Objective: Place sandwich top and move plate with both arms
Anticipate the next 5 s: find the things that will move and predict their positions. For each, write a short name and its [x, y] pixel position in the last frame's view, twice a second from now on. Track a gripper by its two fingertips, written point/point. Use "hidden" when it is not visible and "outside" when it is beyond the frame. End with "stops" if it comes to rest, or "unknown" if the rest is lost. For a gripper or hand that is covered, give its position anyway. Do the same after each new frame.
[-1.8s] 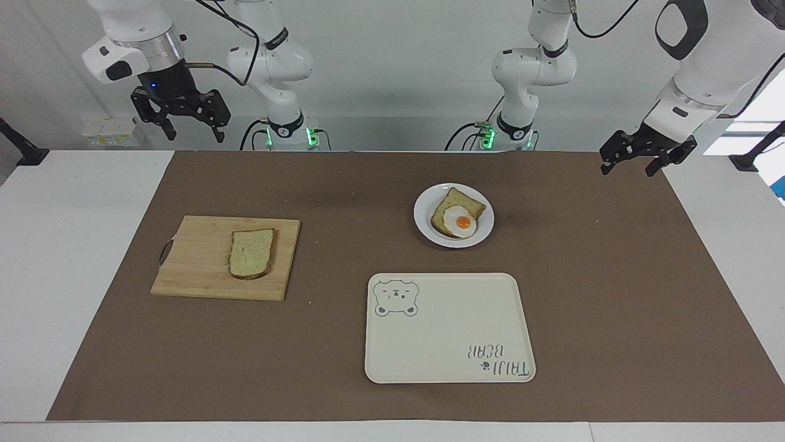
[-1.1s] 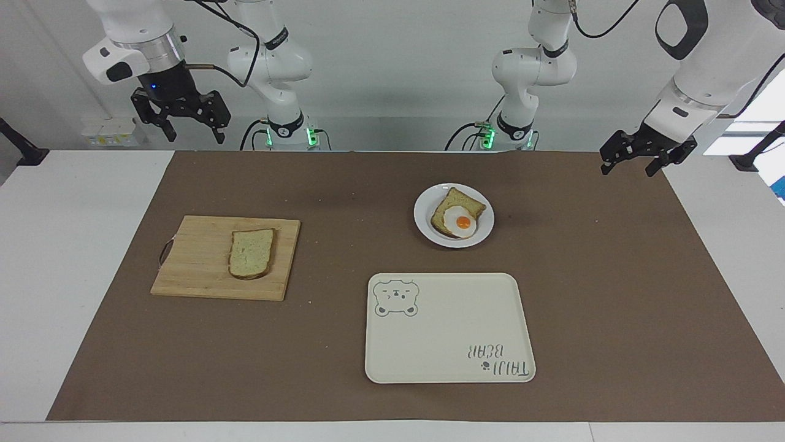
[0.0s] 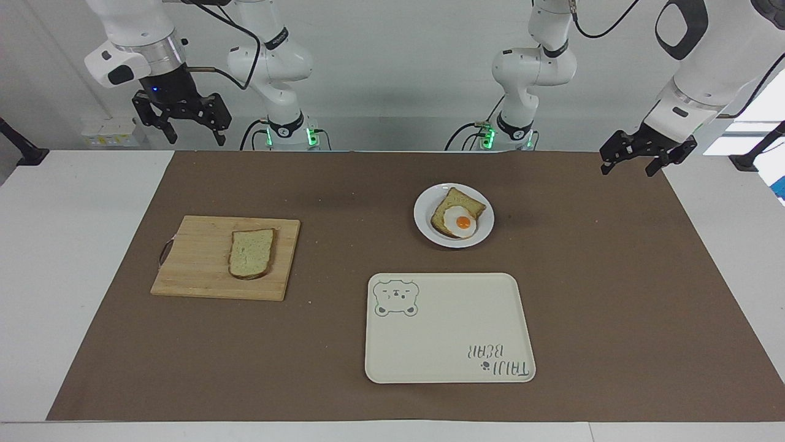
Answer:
robot's right gripper: [175, 141]/[220, 143] [175, 141]/[220, 143] [173, 141]/[218, 143] [183, 160]/[226, 162] [190, 175]/[230, 176] [197, 207]/[235, 205] [197, 243]/[234, 241] [210, 259]/[244, 255] [210, 263]/[242, 259] [220, 264]/[249, 260] [233, 264]/[239, 263]

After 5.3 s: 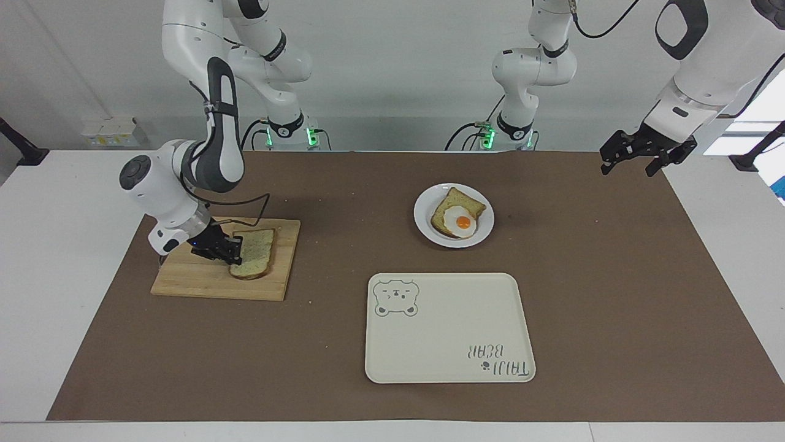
plain bread slice: [251, 253] [253, 253] [254, 249] [262, 236] [294, 229] [337, 219] [404, 201] [433, 200] [459, 208] stops
robot's left gripper: [606, 171]/[647, 173] [606, 171]/[647, 173] [606, 171]/[647, 173] [606, 171]/[647, 173] [606, 171]/[647, 173] [606, 171]/[647, 173] [606, 171]/[647, 173] [606, 171]/[647, 173] [606, 171]/[647, 173] [606, 171]/[647, 173] [582, 177]/[619, 182]
robot's right gripper: [234, 264]/[239, 263] [236, 264]/[239, 263] [234, 255]/[237, 255] [246, 240]/[249, 239] [286, 234]/[289, 233] [337, 220]/[341, 219] [390, 206]/[393, 205] [428, 208]/[431, 207] [445, 214]/[448, 213] [444, 215]/[447, 214] [433, 220]/[445, 217]

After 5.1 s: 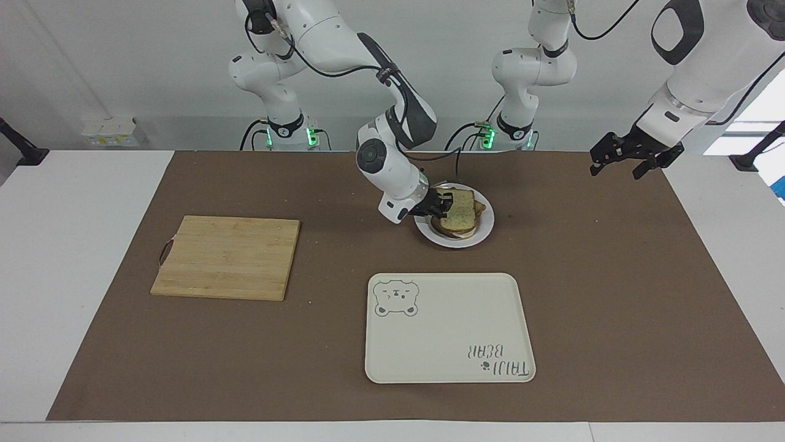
plain bread slice: [456, 211] [454, 212] [453, 212] [453, 212] [448, 212] [447, 212] [456, 214] [460, 218] [470, 222] [475, 253] [465, 284]
white round plate: [454, 215] [454, 215] [454, 215] [454, 215] [450, 214] [451, 214] [460, 215] [466, 220] [475, 225] [481, 256] [471, 286]
toast slice with egg topping: [457, 212] [457, 212] [457, 212] [457, 212] [454, 212] [453, 211] [462, 213] [467, 217] [476, 222] [482, 252] [472, 281]
robot's left gripper: [579, 181]/[615, 186] [552, 199]/[583, 206] [515, 208]/[541, 218] [488, 220]/[504, 227] [474, 221]/[488, 227] [471, 220]/[474, 222] [486, 219]/[487, 220] [493, 217]/[494, 218] [505, 230]/[507, 232] [513, 260]/[514, 261] [510, 290]/[511, 290]
robot's right gripper: [428, 223]/[444, 219] [397, 237]/[429, 228] [353, 240]/[389, 232] [320, 226]/[359, 219] [269, 208]/[311, 205] [224, 177]/[269, 177] [179, 156]/[226, 156] [169, 149]/[214, 151] stops

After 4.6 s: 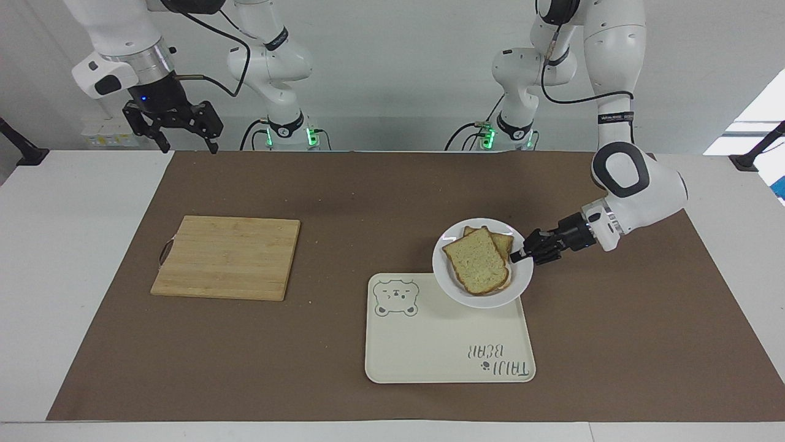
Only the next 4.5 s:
plain bread slice: [476, 260] [463, 289] [449, 316] [441, 320] stops
white round plate: [482, 263] [469, 290] [455, 317] [446, 322] stops
toast slice with egg topping: [483, 259] [469, 286] [455, 311] [447, 315] stops
robot's left gripper: [513, 265]/[514, 266] [507, 295]/[508, 296] [486, 309]/[487, 309] [482, 314]/[489, 315] [506, 303]/[525, 304] [544, 274]/[570, 274] [576, 229]/[612, 228] [585, 181]/[623, 183] [599, 176]/[639, 176] [601, 179]/[641, 178]

